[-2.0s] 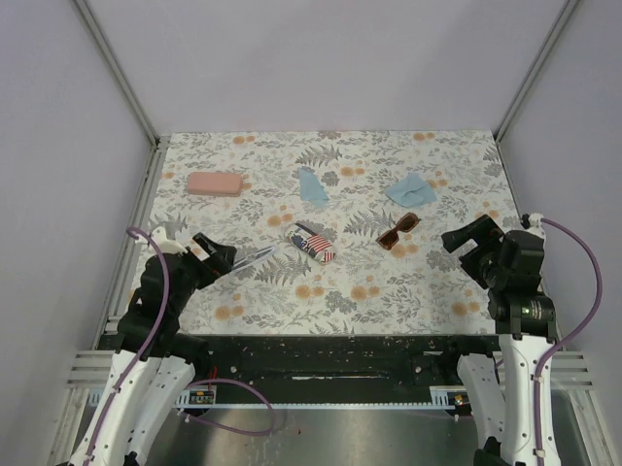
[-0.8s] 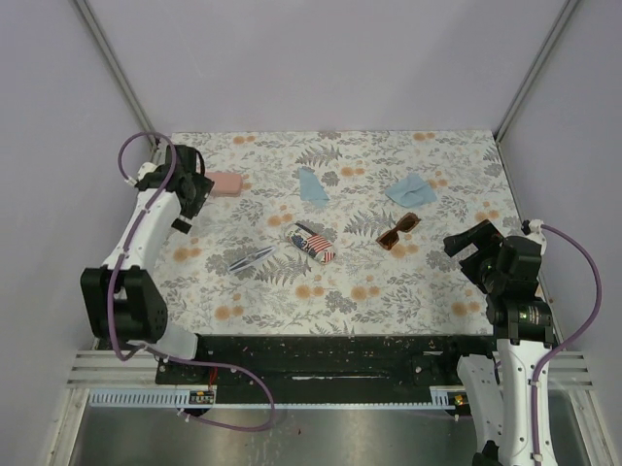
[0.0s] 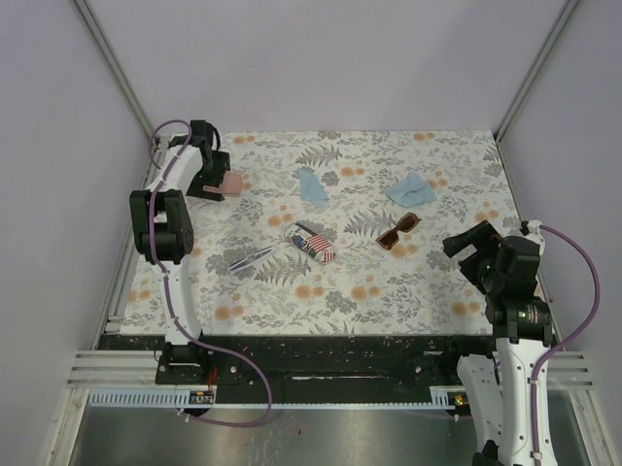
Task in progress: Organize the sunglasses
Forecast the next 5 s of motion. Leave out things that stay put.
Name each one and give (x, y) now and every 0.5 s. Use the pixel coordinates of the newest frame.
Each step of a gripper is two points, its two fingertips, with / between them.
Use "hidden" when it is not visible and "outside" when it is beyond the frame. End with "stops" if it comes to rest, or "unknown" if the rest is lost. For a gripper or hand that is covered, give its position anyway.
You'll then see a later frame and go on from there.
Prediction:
pink glasses case: (214, 183) (214, 183) (215, 179) (215, 179) (215, 179) (215, 179) (214, 196) (229, 234) (231, 241) stops
robot's left gripper: (221, 200)/(226, 172) (223, 200)/(224, 174) (222, 190)/(222, 178) (227, 218)/(232, 200) (223, 168)/(227, 146) (221, 154)/(221, 153) (211, 181)/(211, 181) (228, 223)/(229, 220) (206, 226)/(219, 204) (207, 260)/(218, 230) (219, 257)/(222, 226)
robot's right gripper: (446, 240)/(468, 264) (445, 240)/(467, 264) (444, 241)/(466, 265) (441, 243)/(462, 266) (440, 244)/(461, 267) (439, 244)/(460, 268) (438, 246)/(458, 271) (433, 248)/(452, 272) (427, 249)/(447, 273) stops

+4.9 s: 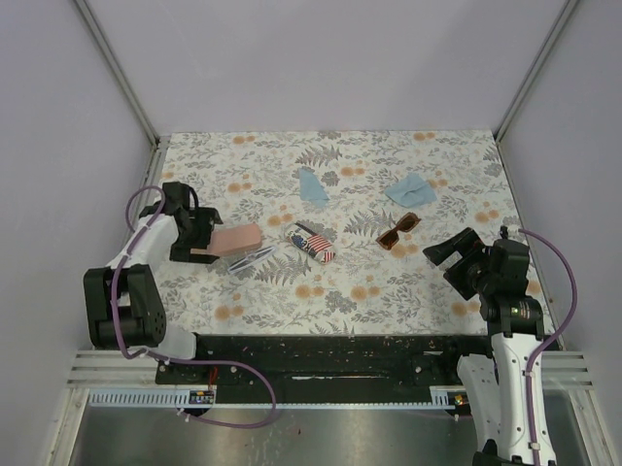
pink glasses case: (231, 241) (231, 241) (239, 221) (276, 199) (329, 183) (336, 187) (334, 191) (335, 195) (338, 198) (341, 210) (335, 224)
robot's left gripper: (217, 257)/(220, 226) (225, 259)/(227, 230) (228, 250)/(230, 229) (257, 199)/(267, 179) (332, 181)/(333, 170) (339, 185)/(334, 173) (340, 189)/(335, 177) (341, 191)/(335, 179) (345, 194)/(340, 184) (334, 198)/(344, 191) (320, 221)/(341, 217)
robot's right gripper: (425, 250)/(444, 273) (425, 253)/(444, 275) (424, 254)/(444, 277) (405, 245)/(421, 263) (374, 221)/(381, 233) (357, 197)/(357, 207) (340, 200)/(340, 212) (337, 202)/(341, 214) (336, 203)/(338, 212) (340, 210)/(352, 218) (345, 222)/(367, 232)

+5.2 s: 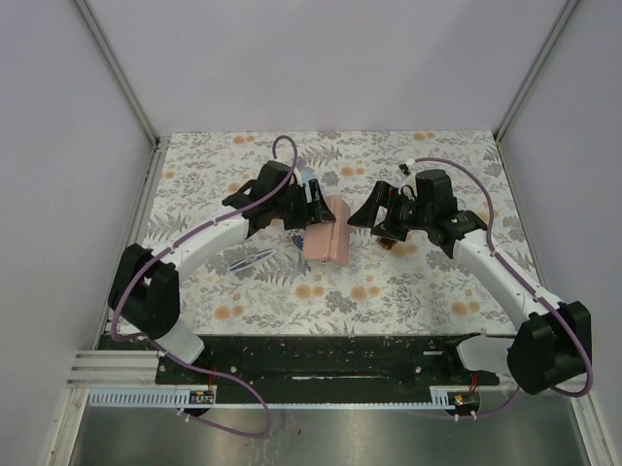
pink glasses case: (328, 231) (329, 213) (348, 225) (366, 238) (384, 251) (374, 266) (373, 270) stops
flag-print glasses case: (311, 243) (311, 243) (311, 243) (311, 243) (311, 243) (311, 243) (311, 243) (311, 243) hidden (307, 211) (307, 211)
robot's left gripper: (313, 223)/(333, 218) (316, 206)/(328, 199) (320, 203)/(329, 196) (308, 213)/(326, 204) (280, 226)/(306, 219) (267, 235)/(295, 229) (279, 247)/(308, 245) (307, 255)/(331, 253) (317, 240)/(336, 233) (289, 211)/(311, 204) (292, 160)/(318, 154)
robot's right gripper: (349, 221)/(371, 231) (347, 228)/(357, 233) (347, 225)/(348, 227) (347, 225)/(347, 225) (362, 251)/(362, 251) (339, 251)/(356, 258) (366, 245)/(383, 251) (402, 254)/(420, 262) (406, 256)/(424, 265) (405, 258)/(423, 267) (400, 251)/(418, 260)

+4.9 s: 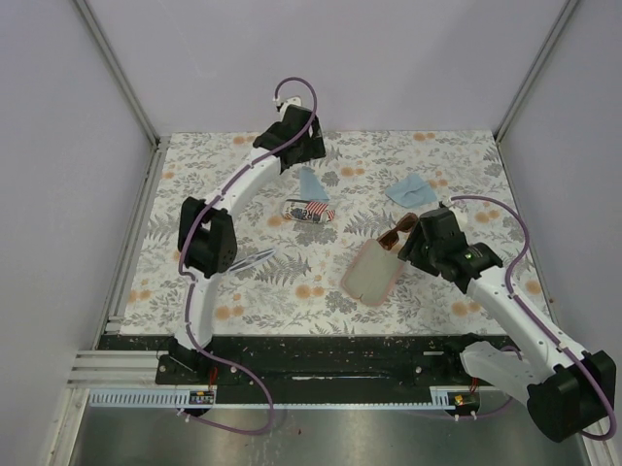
pink glasses case: (372, 273) (372, 273) (372, 273) (372, 273) (371, 273) (365, 259) (359, 223) (362, 217) stops
light blue cleaning cloth: (312, 188) (305, 180) (297, 172) (290, 163) (283, 233) (280, 272) (286, 277) (306, 282) (314, 281) stops
robot's left gripper: (291, 158)/(318, 152) (293, 184)/(317, 180) (304, 187)/(304, 187) (287, 155)/(287, 155) (288, 246)/(288, 246) (276, 264)/(276, 264) (284, 268)/(284, 268) (308, 271)/(313, 271) (301, 265)/(313, 264) (291, 289)/(298, 288) (306, 284)/(306, 284)
robot's right gripper: (400, 252)/(418, 261) (399, 249)/(417, 258) (399, 247)/(416, 255) (389, 257)/(409, 267) (383, 272)/(401, 281) (371, 260)/(374, 262) (355, 204)/(376, 214) (377, 218)/(400, 228) (369, 255)/(389, 260) (357, 264)/(376, 269) (356, 265)/(374, 269)

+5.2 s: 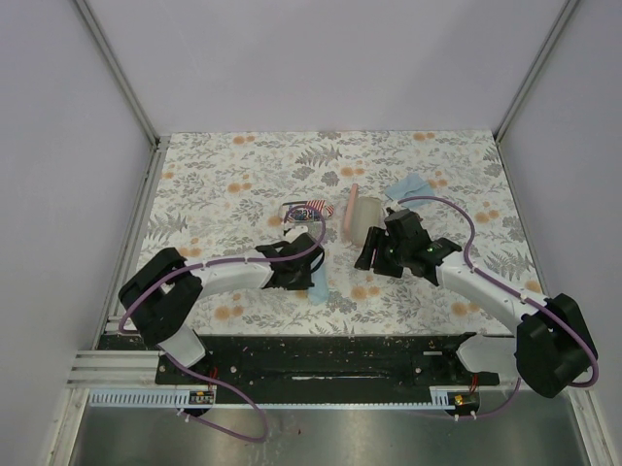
light blue cleaning cloth: (315, 282) (313, 284) (313, 285) (325, 284) (338, 283) (342, 282) stops
robot's left gripper: (305, 284)/(305, 284) (294, 280)/(294, 280) (325, 277)/(325, 277) (352, 281)/(352, 281) (362, 277)/(372, 279) (331, 248)/(341, 248) (303, 291)/(311, 291) (314, 304)/(323, 305) (330, 299)/(330, 299) (321, 296)/(321, 296) (306, 299)/(316, 300)
robot's right gripper: (355, 265)/(374, 270) (354, 267)/(372, 272) (362, 264)/(381, 271) (379, 264)/(401, 274) (388, 272)/(408, 283) (370, 285)/(382, 288) (362, 285)/(368, 286) (362, 288)/(362, 288) stops

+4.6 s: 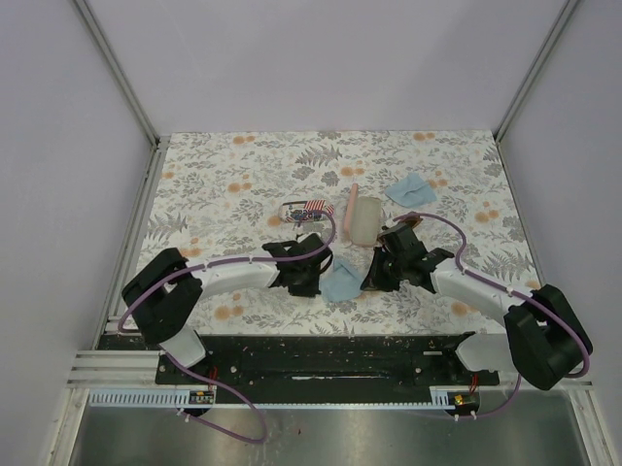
light blue cleaning cloth: (341, 281) (343, 283) (346, 286) (349, 288) (350, 289) (340, 281) (336, 288) (344, 297) (350, 302) (352, 303) (340, 289)
robot's left gripper: (314, 295)/(314, 295) (307, 302)/(317, 303) (314, 296)/(324, 297) (323, 296)/(328, 297) (327, 296)/(327, 296) (317, 273)/(317, 273) (306, 278)/(306, 278) (306, 302)/(318, 303) (320, 302)/(332, 304) (331, 305)/(331, 305) (324, 281)/(324, 281)
robot's right gripper: (362, 287)/(362, 287) (363, 294)/(363, 294) (366, 302)/(366, 302) (367, 303)/(367, 303) (367, 303)/(367, 303) (357, 278)/(357, 278) (350, 280)/(350, 280) (360, 303)/(360, 303) (366, 317)/(366, 317) (366, 317)/(366, 317) (355, 290)/(355, 290)

